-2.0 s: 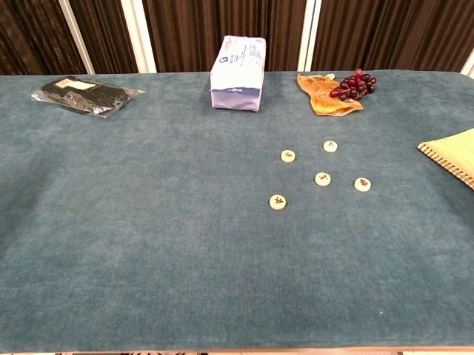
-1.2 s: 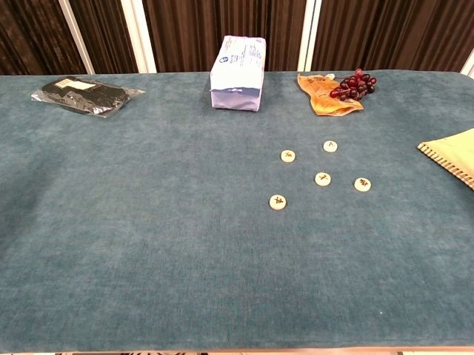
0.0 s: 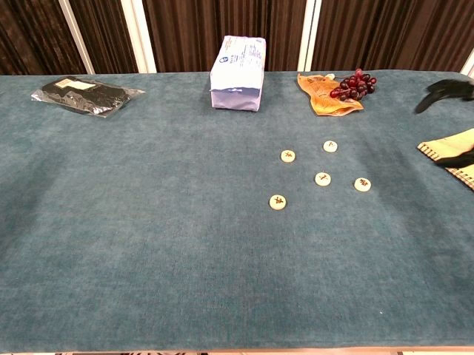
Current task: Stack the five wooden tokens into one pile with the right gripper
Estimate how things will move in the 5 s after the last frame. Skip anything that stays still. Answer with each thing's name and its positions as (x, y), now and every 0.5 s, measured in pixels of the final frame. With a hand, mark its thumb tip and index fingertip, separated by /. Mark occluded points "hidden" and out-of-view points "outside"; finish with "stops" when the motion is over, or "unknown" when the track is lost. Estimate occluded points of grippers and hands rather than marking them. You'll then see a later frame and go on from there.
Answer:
round wooden token: (362, 185) (362, 185) (362, 185) (362, 185) (362, 185) (361, 183) (355, 179) (335, 172) (321, 172) (322, 175) (324, 175)
right robot hand: (436, 162)/(416, 112) (391, 182)/(376, 151) (370, 184)/(361, 165) (363, 192)/(356, 175) (363, 192)/(358, 177) (361, 190)/(358, 176) (355, 186)/(352, 173) (336, 178)/(332, 165) (321, 178)/(317, 165) (323, 180)/(319, 168) (325, 180)/(321, 168)

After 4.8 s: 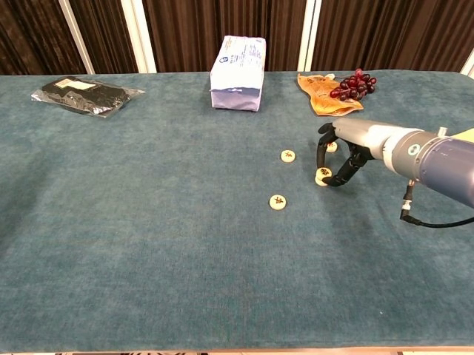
right robot hand: (324, 180)/(321, 168) (325, 180)/(322, 168) (325, 181)/(320, 168) (321, 173)/(315, 160) (316, 157)/(309, 141) (305, 145)/(296, 128) (292, 155)/(284, 137) (290, 159)/(284, 143) (291, 161)/(287, 148) (290, 163)/(288, 151) (289, 164)/(286, 152)

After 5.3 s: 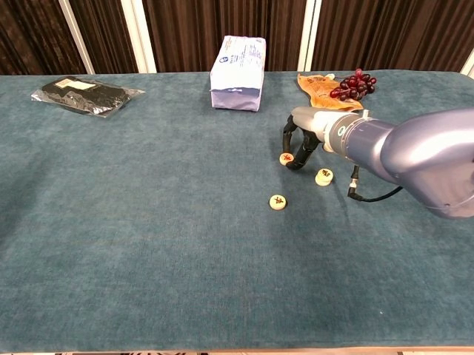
round wooden token: (287, 159) (296, 147) (327, 158) (331, 169) (328, 173) stops
right robot hand: (287, 165)/(286, 153) (297, 153)/(295, 140) (329, 164)/(325, 150) (333, 175)/(329, 162) (331, 179)/(327, 166) (329, 179)/(324, 166) (328, 178)/(321, 164) (331, 158)/(322, 142) (336, 131)/(326, 112) (336, 140)/(327, 122) (334, 149)/(328, 136)

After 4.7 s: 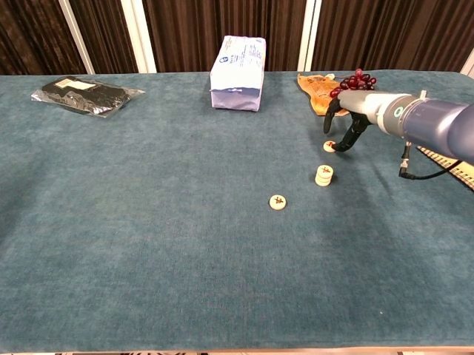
round wooden token: (330, 146) (330, 146) (330, 147) (330, 148) (330, 148) (327, 139) (321, 152) (320, 161) (325, 165) stops
right robot hand: (333, 146)/(326, 132) (335, 150)/(330, 138) (333, 153)/(330, 141) (331, 154)/(327, 142) (329, 154)/(326, 143) (326, 145)/(323, 134) (322, 158)/(316, 146) (322, 167)/(314, 155) (327, 172)/(319, 160) (330, 174)/(321, 162) (329, 175)/(321, 163)

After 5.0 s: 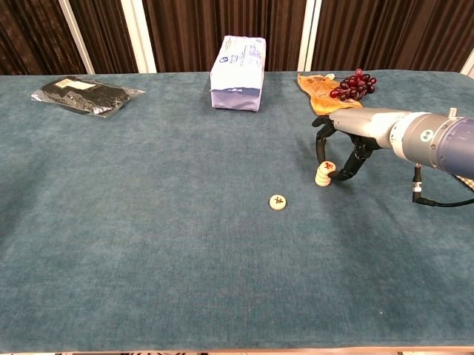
right robot hand: (329, 175)/(321, 163) (329, 174)/(321, 161) (328, 174)/(319, 162) (326, 169)/(315, 156) (316, 165)/(299, 144) (300, 177)/(277, 147) (287, 200)/(265, 170) (283, 209)/(268, 189) (281, 212)/(273, 197) stops

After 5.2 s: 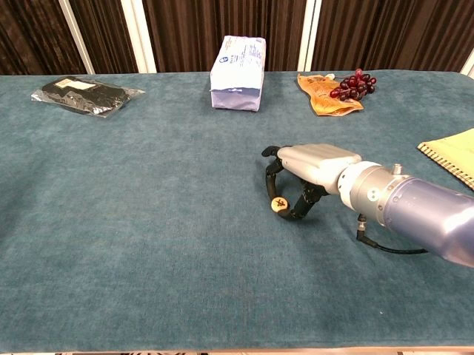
round wooden token: (279, 205) (290, 164) (319, 150) (326, 158) (330, 161) stops
right robot hand: (279, 213)/(273, 199) (290, 172)/(284, 158) (319, 157)/(313, 145) (325, 164)/(320, 153) (330, 167)/(323, 156) (329, 170)/(323, 158) (329, 170)/(322, 159) (329, 170)/(322, 159) (328, 169)/(321, 158) (349, 128)/(329, 87) outside

